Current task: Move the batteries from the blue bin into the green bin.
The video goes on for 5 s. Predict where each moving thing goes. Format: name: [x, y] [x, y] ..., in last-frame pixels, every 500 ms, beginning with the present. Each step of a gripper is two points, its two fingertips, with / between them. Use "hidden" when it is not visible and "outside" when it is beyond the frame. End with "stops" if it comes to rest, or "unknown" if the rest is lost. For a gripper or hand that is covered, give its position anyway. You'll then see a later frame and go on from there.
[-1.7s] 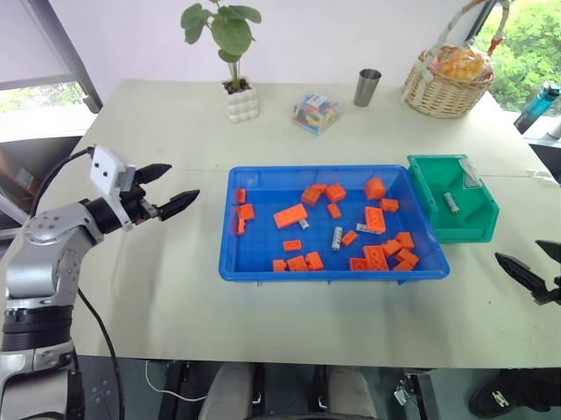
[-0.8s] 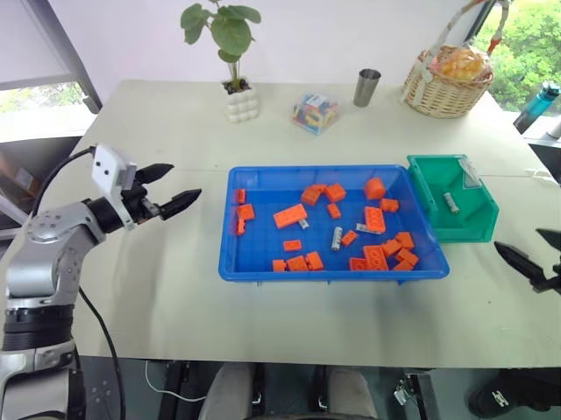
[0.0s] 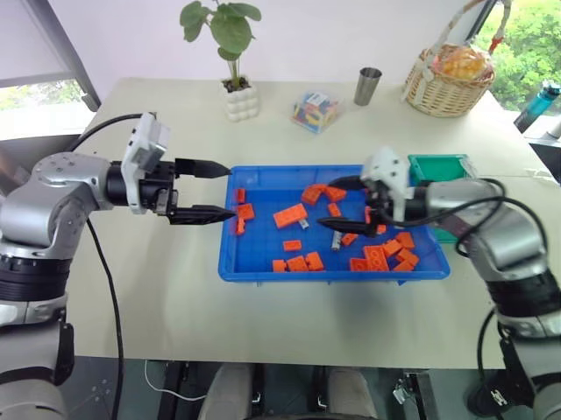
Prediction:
grey battery: [301, 220] [300, 222] [299, 224] [300, 225] [300, 223] [299, 221] [339, 201] [417, 184] [448, 198] hidden hidden
long orange brick: [290, 215] [282, 215] [273, 214] [264, 219] [255, 236] stops
left gripper: [232, 172]/[237, 213] [231, 176]/[237, 218] [230, 179]/[237, 222] [232, 181]/[239, 224] [245, 174]/[252, 217] [257, 170]/[264, 212] [256, 180]/[263, 221] [245, 196]/[253, 234] [239, 200]/[249, 235] [241, 200]/[252, 236] [245, 195]/[255, 233]
right gripper: [327, 184]/[316, 220] [304, 191]/[298, 221] [281, 197]/[280, 222] [264, 201]/[265, 223] [281, 203]/[273, 227] [304, 214]/[295, 230] [346, 200]/[340, 210] [422, 181]/[414, 188] [419, 189]/[408, 201] [361, 194]/[346, 222] [334, 210]/[327, 244]

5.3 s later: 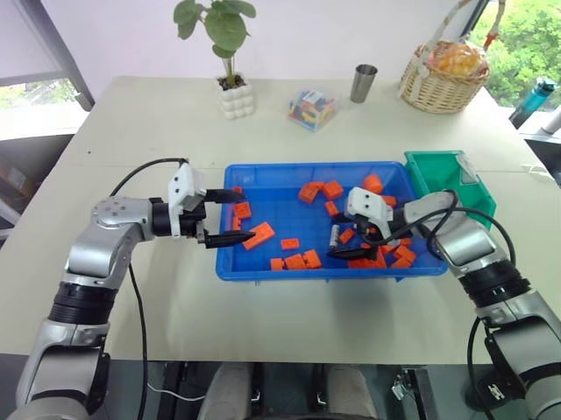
grey battery: [335, 235] [333, 230] [434, 182] hidden hidden hidden hidden hidden hidden hidden hidden
long orange brick: [373, 217] [373, 217] [378, 218] [375, 217] [375, 217] [375, 217] [375, 217] [376, 216] [311, 220] stops
left gripper: [246, 196]/[256, 234] [248, 194]/[258, 234] [251, 199]/[260, 239] [254, 198]/[264, 236] stops
right gripper: [330, 219]/[326, 254] [333, 217]/[327, 241] [441, 177]/[425, 186] [451, 150]/[408, 168] [391, 187]/[364, 205] [372, 195]/[358, 211] [371, 196]/[357, 213] [374, 194]/[368, 213] [324, 194]/[305, 211] [383, 197]/[363, 222] [376, 211]/[363, 236]

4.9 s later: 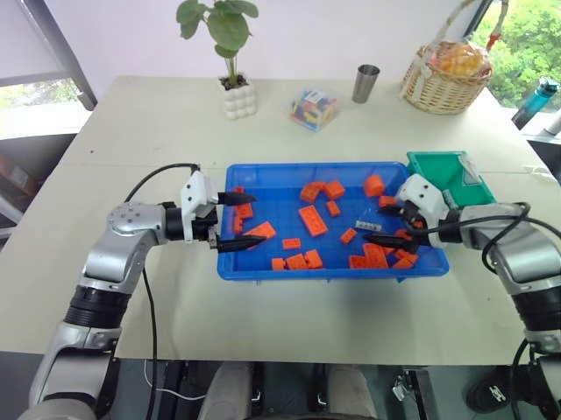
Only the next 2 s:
grey battery: [368, 226] [372, 226] [373, 226] [381, 211] [406, 157]
long orange brick: [259, 235] [262, 235] [264, 235] [269, 235] [270, 235]
blue bin: [328, 221] [331, 221] [334, 221] [340, 221] [342, 221]
green bin: [452, 195] [456, 197] [458, 198] [464, 198] [465, 199]
right gripper: [378, 209]/[363, 237] [371, 219]/[364, 229] [374, 212]/[359, 228] [378, 206]/[371, 215] [415, 151]/[408, 159]

